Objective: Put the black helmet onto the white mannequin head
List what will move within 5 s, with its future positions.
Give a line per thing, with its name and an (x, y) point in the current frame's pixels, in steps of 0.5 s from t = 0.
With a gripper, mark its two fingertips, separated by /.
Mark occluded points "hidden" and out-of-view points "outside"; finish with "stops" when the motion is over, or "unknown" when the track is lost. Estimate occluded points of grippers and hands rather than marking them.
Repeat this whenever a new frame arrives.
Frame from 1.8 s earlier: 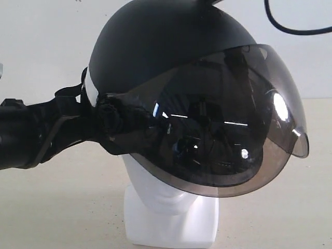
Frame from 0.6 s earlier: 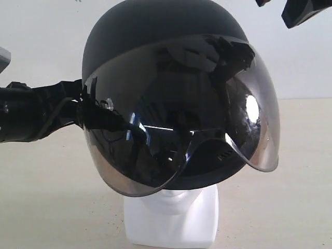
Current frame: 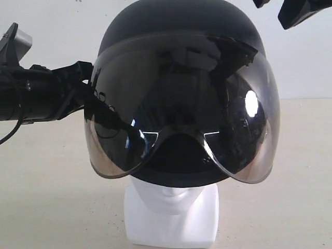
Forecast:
black helmet with tinted visor: (182, 96) (181, 95) (177, 96) (175, 96) stops
left gripper: (106, 93)/(104, 82) (102, 96)/(101, 85) (97, 92)/(95, 82) (88, 83)/(86, 74) (72, 65)/(69, 56) (46, 35)/(42, 21) (49, 30)/(43, 13) outside outside outside outside

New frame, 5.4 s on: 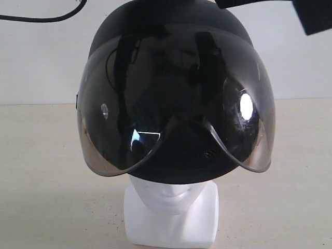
black helmet with tinted visor: (175, 94) (175, 94) (172, 102) (171, 108) (169, 109) (169, 109) (171, 109) stops
right gripper: (220, 8)/(215, 1) (203, 23)/(195, 8) (203, 51)/(196, 36) (207, 88)/(199, 72) (197, 110)/(189, 99) (199, 136)/(190, 125) (298, 76)/(285, 58) (307, 60)/(307, 33) (293, 67)/(309, 32) outside outside

